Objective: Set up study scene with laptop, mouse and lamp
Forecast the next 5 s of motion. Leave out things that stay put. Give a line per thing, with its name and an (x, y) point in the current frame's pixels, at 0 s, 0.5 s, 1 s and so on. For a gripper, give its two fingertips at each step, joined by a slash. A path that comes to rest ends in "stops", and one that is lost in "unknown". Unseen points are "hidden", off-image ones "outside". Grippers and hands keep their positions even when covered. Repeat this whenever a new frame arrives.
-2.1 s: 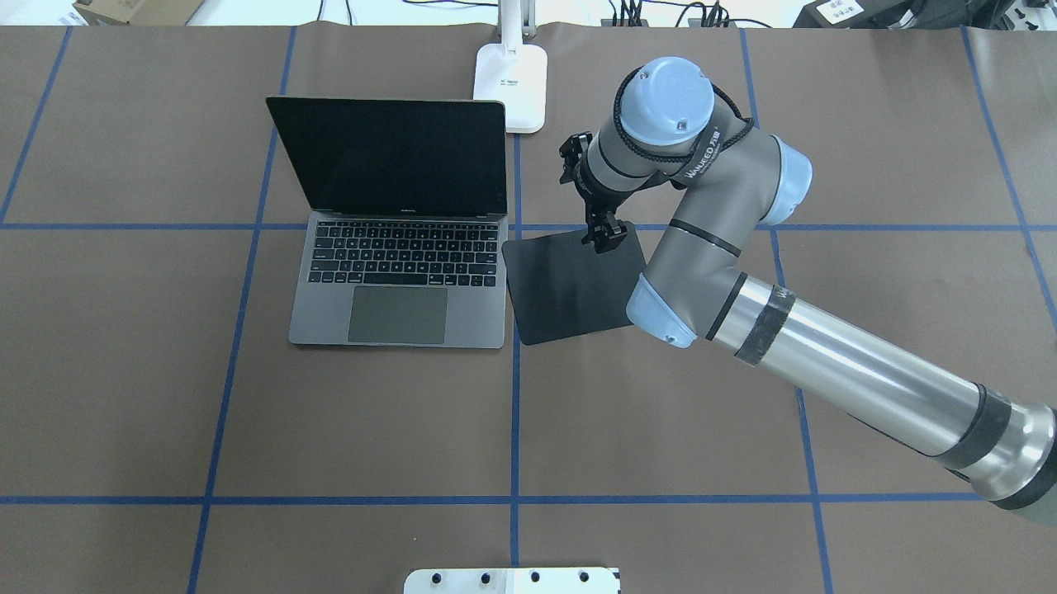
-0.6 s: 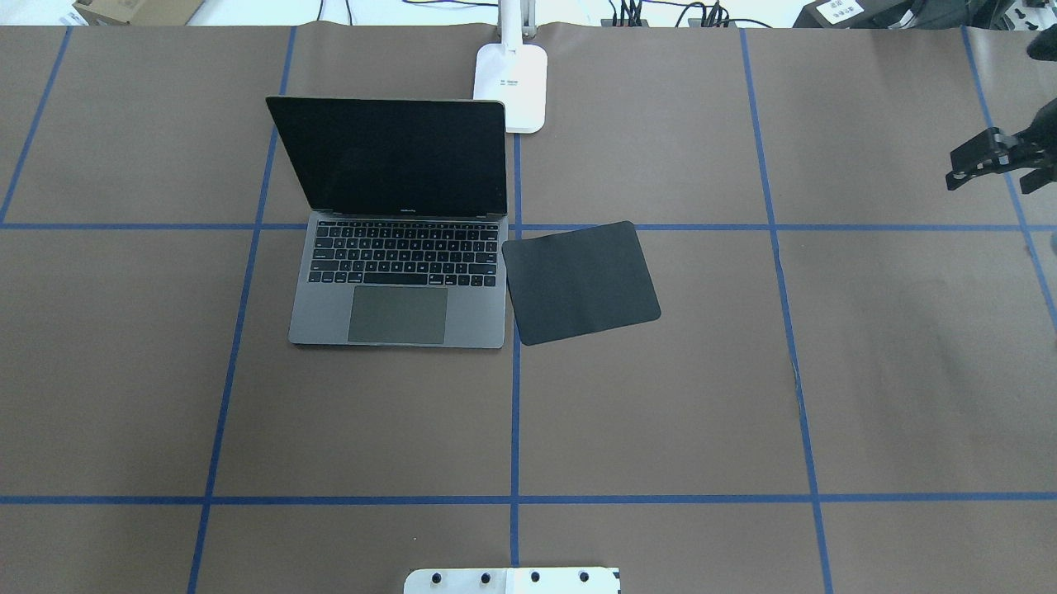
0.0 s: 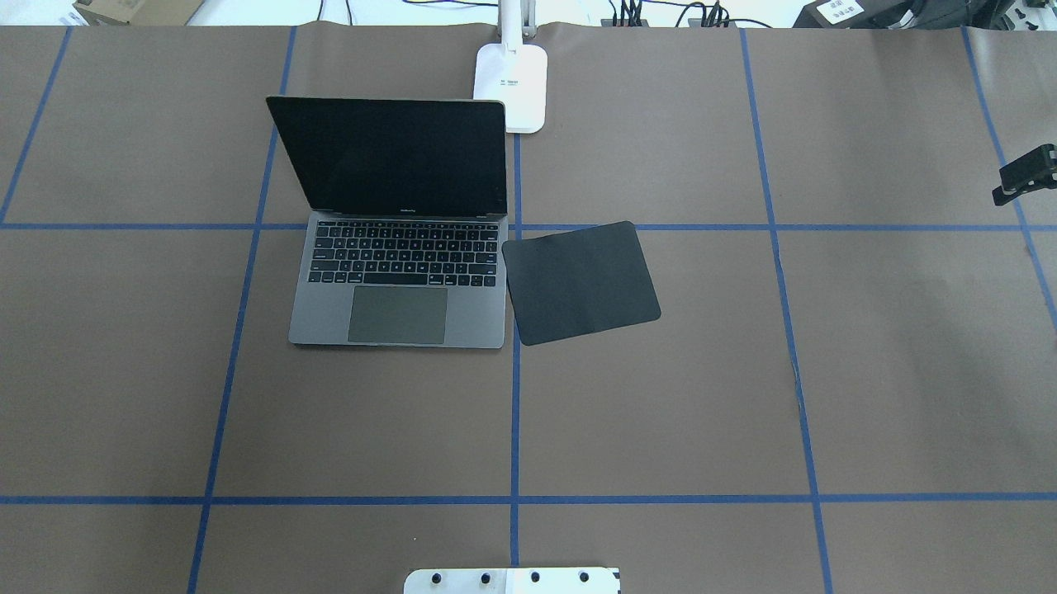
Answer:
robot's right gripper: (1002, 197)/outside (1040, 225)/outside outside outside stops

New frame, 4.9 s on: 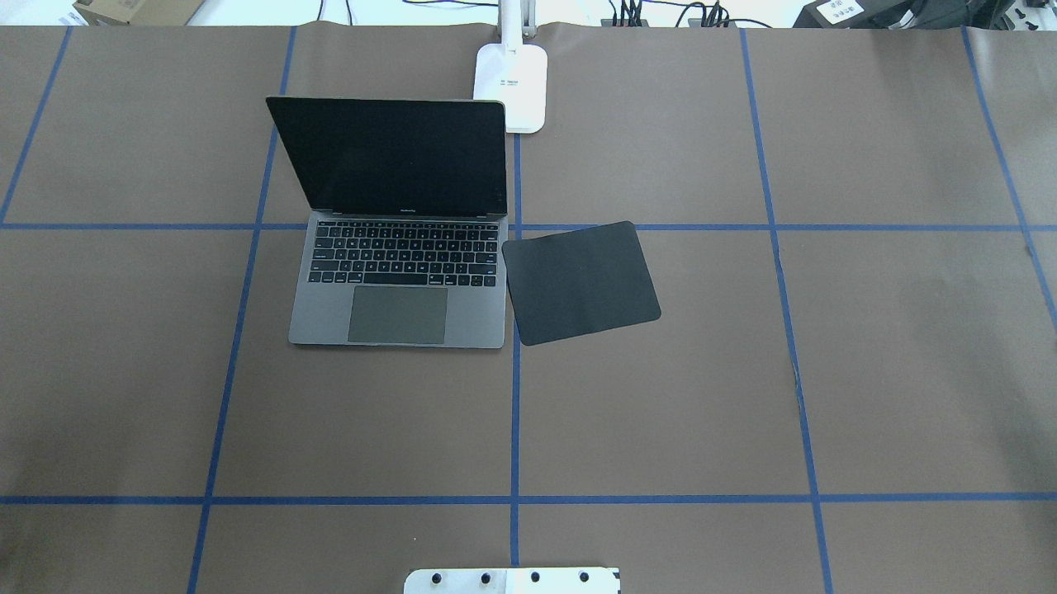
white computer mouse: hidden hidden hidden hidden hidden hidden hidden hidden (94, 558) (156, 516) (255, 451)
robot's left gripper: outside outside outside outside outside outside outside outside outside (140, 561)/(187, 556) (247, 482)/(294, 476)

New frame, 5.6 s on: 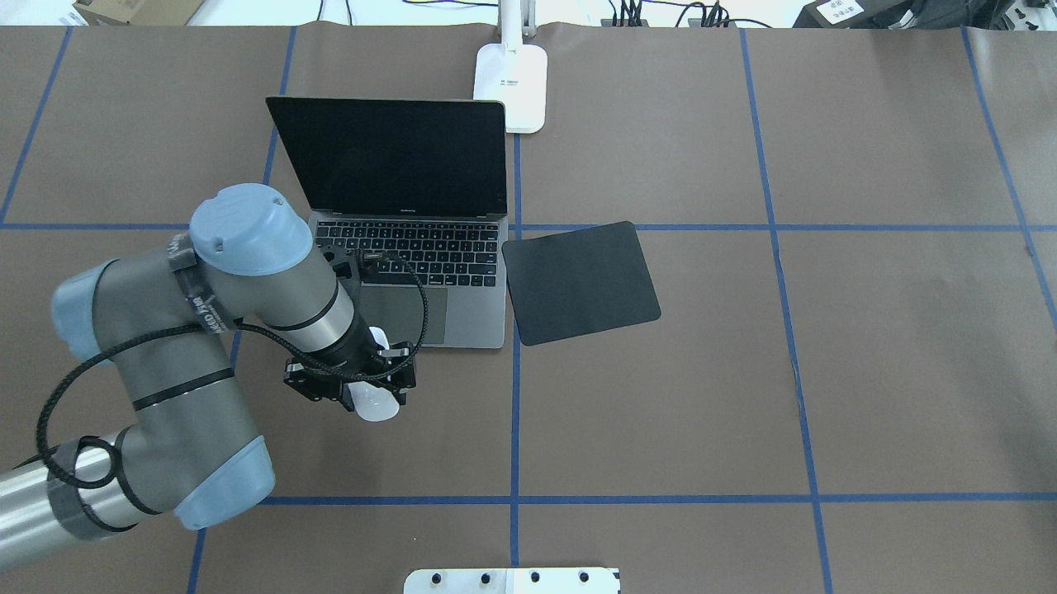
white computer mouse: (370, 375) (434, 333) (499, 292) (542, 261) (553, 254) (554, 260) (553, 271) stops
robot's left gripper: (357, 404)/(402, 398) (431, 352)/(475, 346) (492, 310)/(535, 305) (529, 280)/(569, 275) (536, 270)/(576, 266) (535, 272)/(578, 268) (534, 273)/(580, 269) (510, 244)/(572, 242) (387, 213)/(449, 213) (202, 169)/(265, 182) outside/(29, 155)

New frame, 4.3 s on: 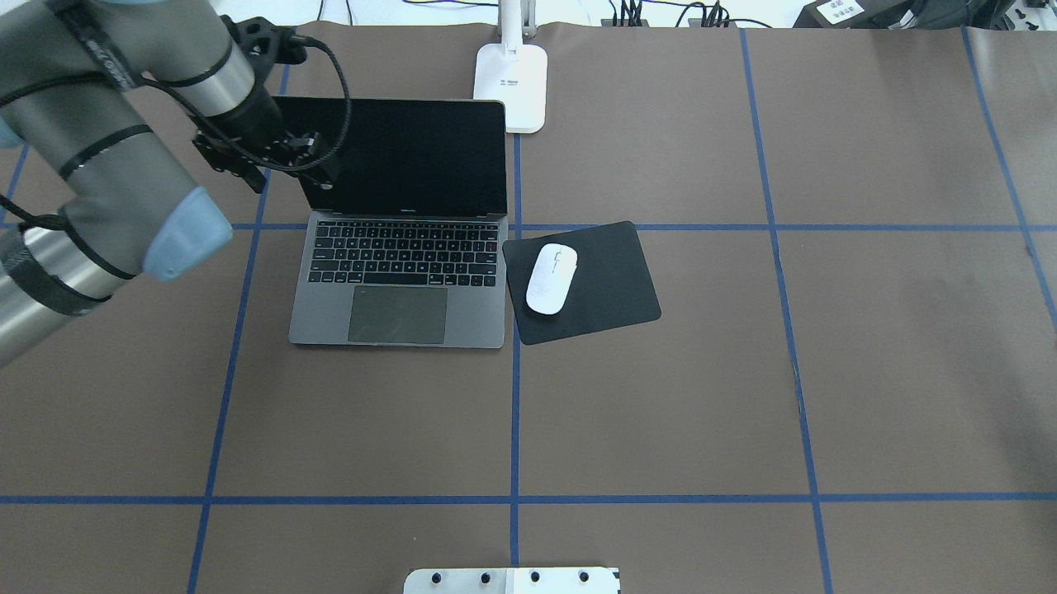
robot's left gripper: (269, 188)/(332, 197) (52, 134)/(113, 156) outside outside outside outside outside outside stops

